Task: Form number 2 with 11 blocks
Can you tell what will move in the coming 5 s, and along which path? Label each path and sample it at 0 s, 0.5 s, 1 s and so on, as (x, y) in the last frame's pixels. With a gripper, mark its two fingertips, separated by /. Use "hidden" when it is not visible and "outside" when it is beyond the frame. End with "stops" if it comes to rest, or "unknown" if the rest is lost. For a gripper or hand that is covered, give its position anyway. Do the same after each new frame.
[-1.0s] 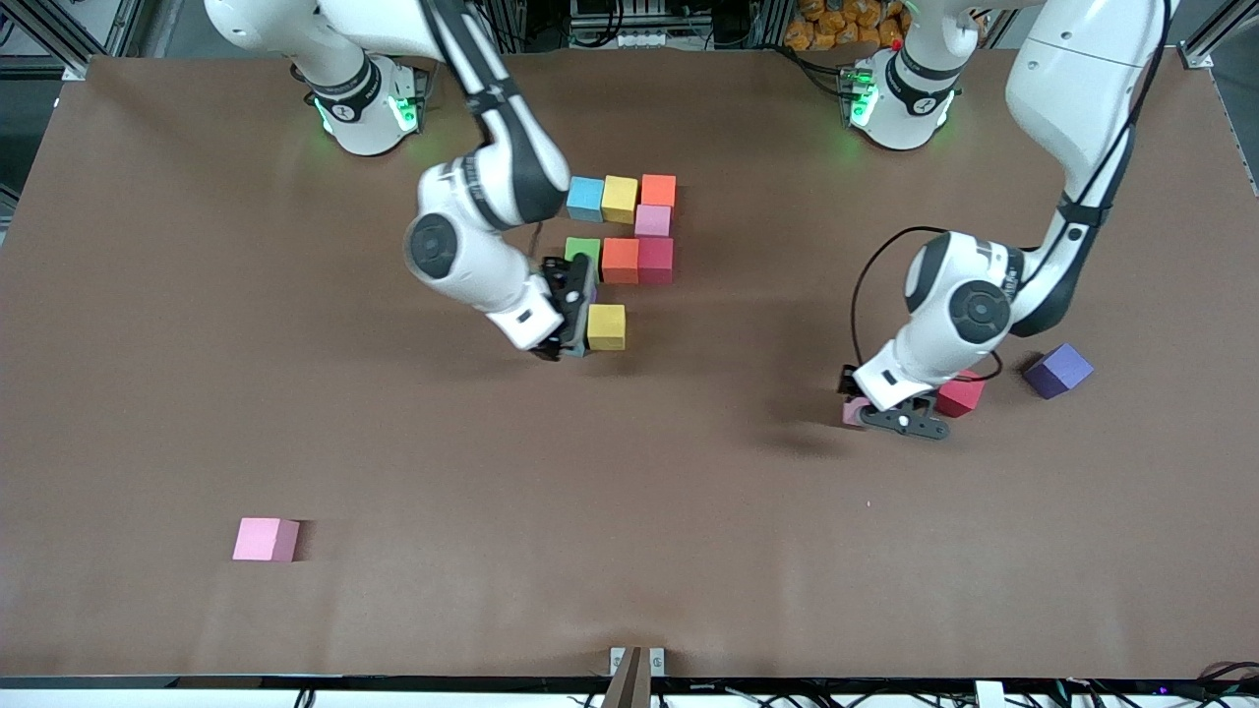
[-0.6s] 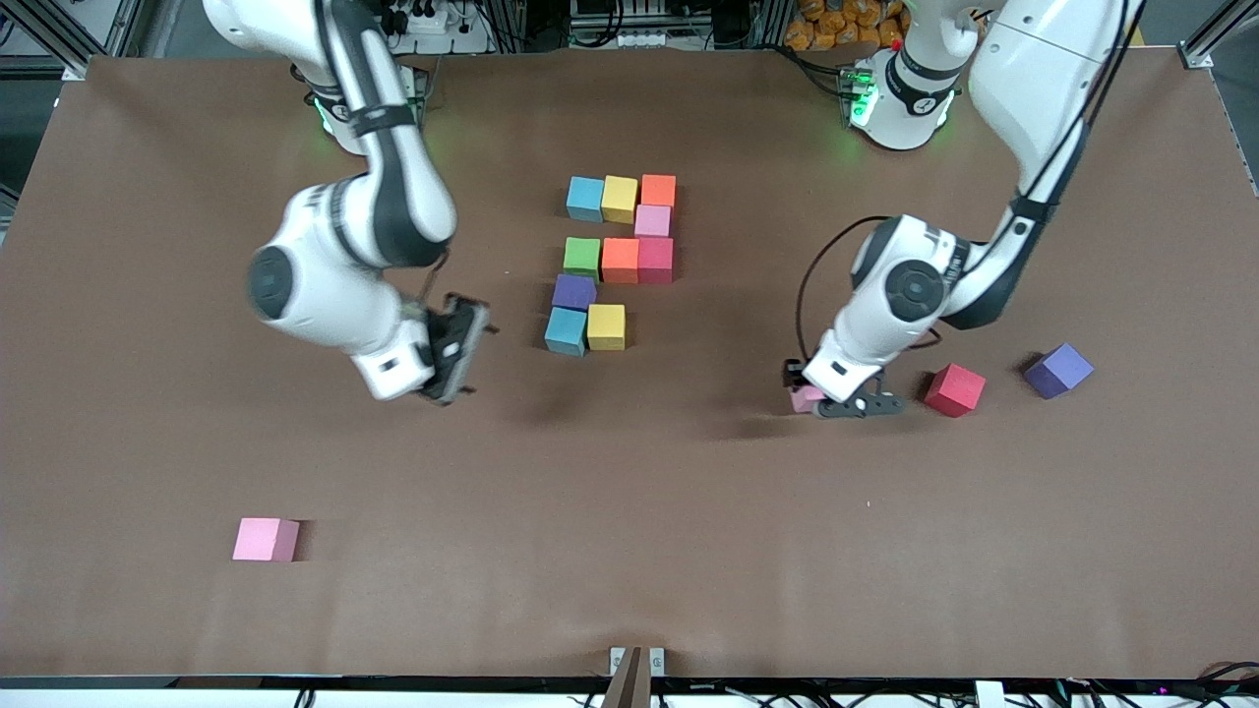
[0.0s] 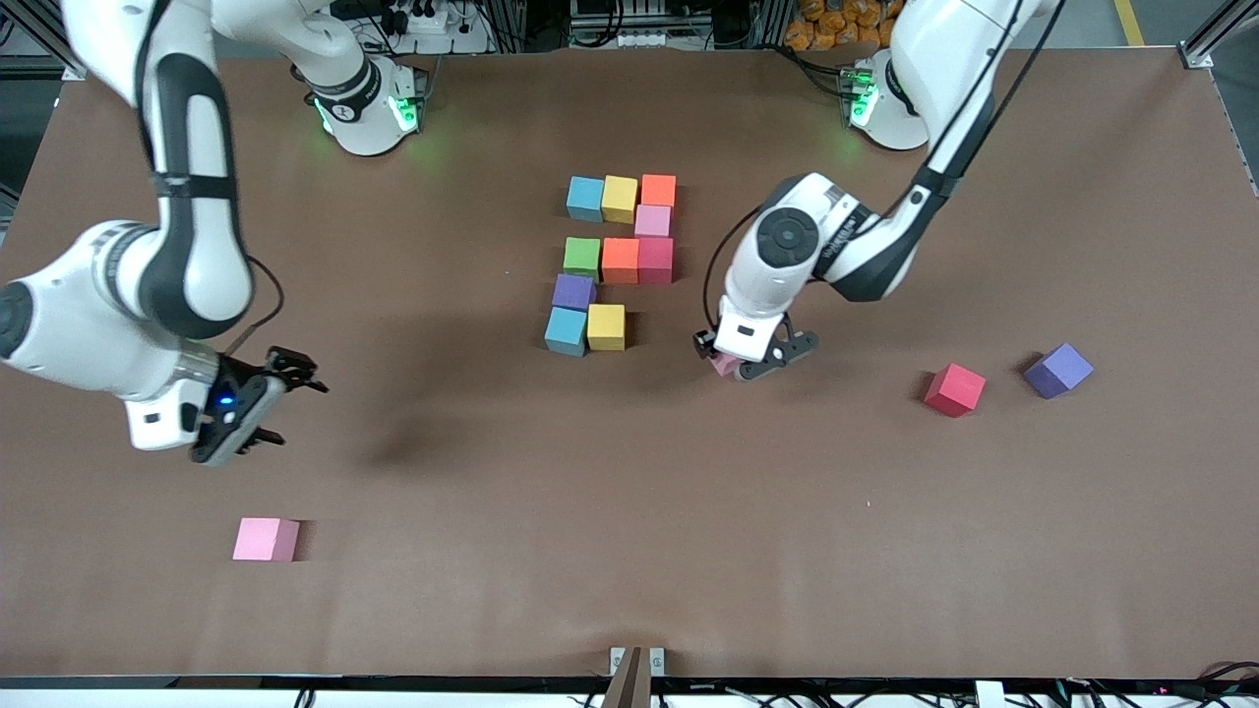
pink block: (730, 358) (718, 348) hidden hidden (661, 349) (655, 350) (654, 347) (650, 337) stops
robot's left gripper: (709, 354)/(738, 339) (700, 351)/(723, 329) (662, 354)/(682, 328) (654, 354)/(670, 326) (650, 360)/(661, 331) (647, 363)/(654, 332) (649, 364)/(652, 332) (644, 350)/(647, 319) stops
robot's right gripper: (281, 436)/(322, 389) (237, 389)/(291, 360) (169, 271)/(234, 252) (127, 226)/(204, 213) (62, 223)/(146, 214) (67, 229)/(152, 220) stops

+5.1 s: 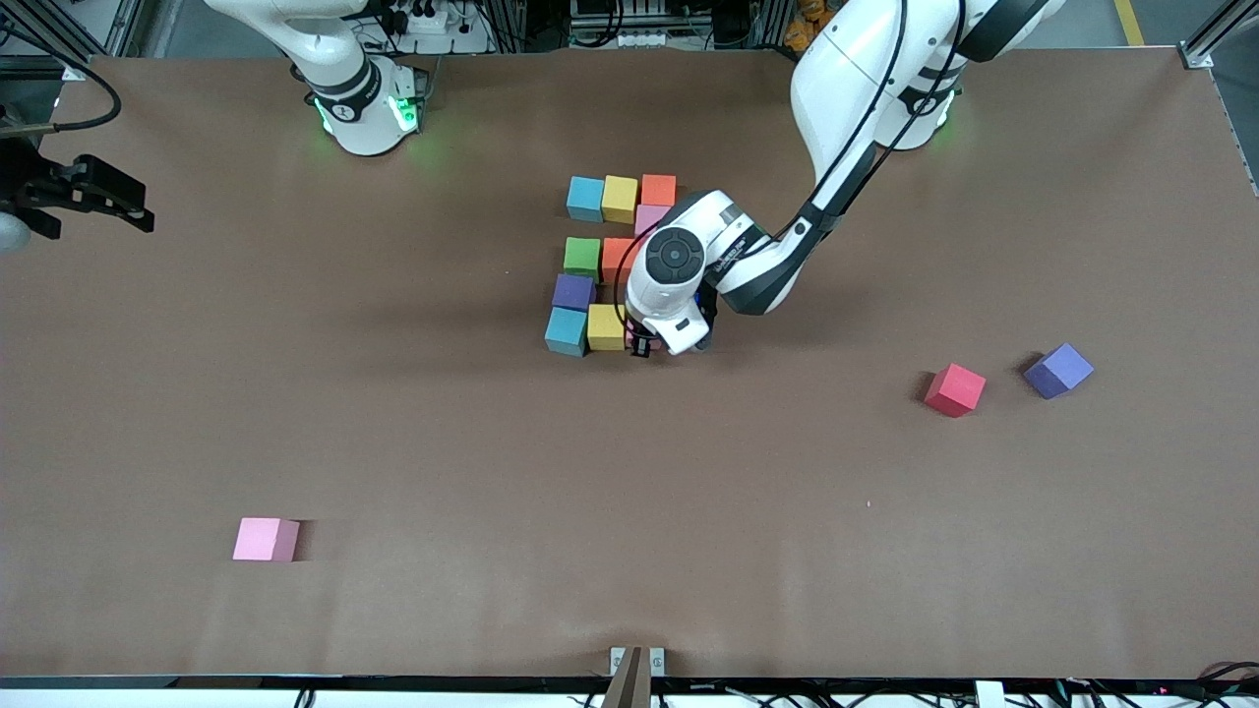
robot's left gripper: (636, 344)/(640, 314) (637, 349)/(643, 315) (630, 351)/(639, 304) (624, 350)/(632, 303) (630, 359)/(636, 310) (666, 382)/(670, 328) (738, 386)/(768, 336) (869, 362)/(927, 332) (1009, 299)/(1089, 294) (1014, 248)/(1100, 251) (1023, 252)/(1109, 255)

